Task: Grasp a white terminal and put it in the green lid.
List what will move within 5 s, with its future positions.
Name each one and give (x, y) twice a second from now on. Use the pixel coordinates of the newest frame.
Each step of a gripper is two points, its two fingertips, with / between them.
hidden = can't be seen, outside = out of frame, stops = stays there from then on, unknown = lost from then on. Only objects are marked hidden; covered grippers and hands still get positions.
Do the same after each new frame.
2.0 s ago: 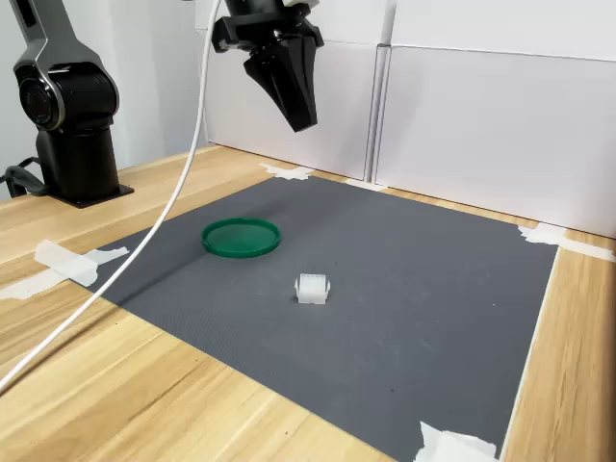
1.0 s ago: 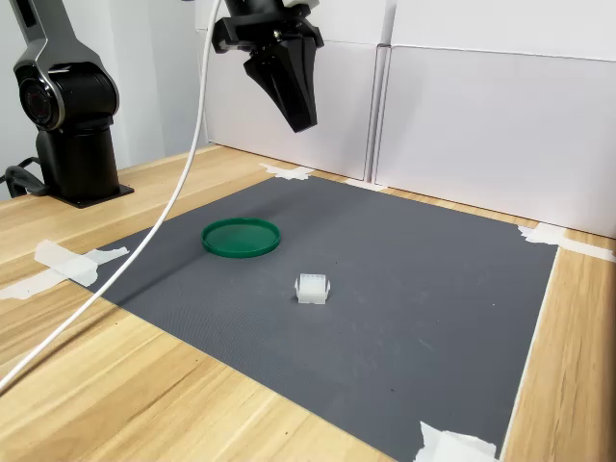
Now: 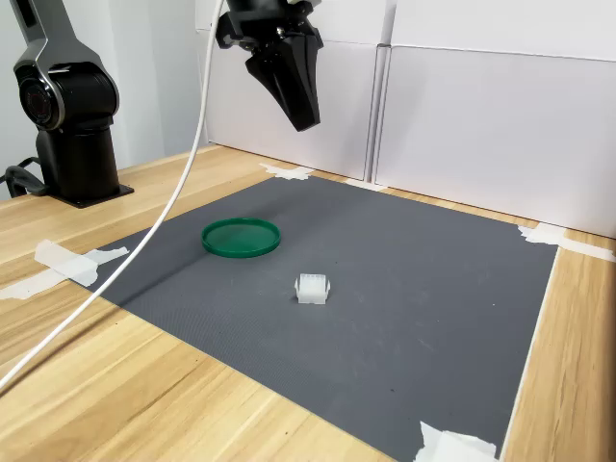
black robot gripper: (307, 128)/(312, 125) (295, 137)/(298, 134) (291, 132)/(294, 129) (303, 130)/(304, 126) (301, 142)/(301, 138) (339, 111)/(331, 111) (331, 149)/(325, 145) (323, 187)/(320, 180) (316, 225)/(314, 215) (326, 249)/(323, 233) (323, 267)/(321, 248)

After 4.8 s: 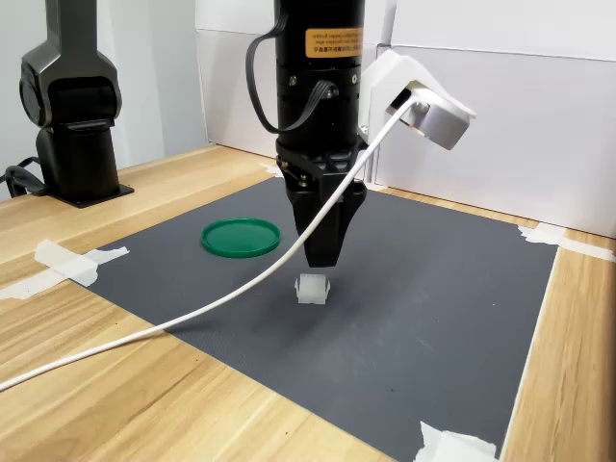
white plastic terminal: (312, 289) (312, 289) (312, 289) (312, 289) (314, 292) (333, 190) (266, 167) (239, 176) (247, 189) (251, 203) (249, 216)
black robot gripper: (322, 267)/(321, 247) (323, 269)/(321, 249) (320, 295)/(318, 272) (318, 313)/(316, 290) (314, 301)/(314, 290) (331, 194)/(331, 187) (263, 169)/(267, 164) (237, 180)/(242, 174) (248, 193)/(246, 187) (260, 180)/(256, 174) (274, 127)/(273, 120)

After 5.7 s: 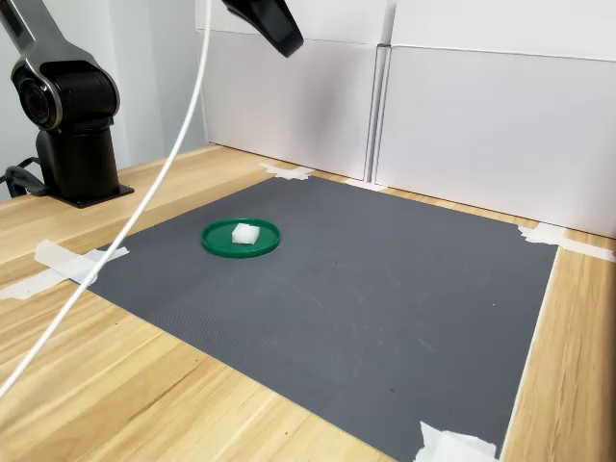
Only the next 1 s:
black robot gripper: (294, 52)/(297, 45) (236, 67)/(240, 61) (179, 82)/(182, 77)

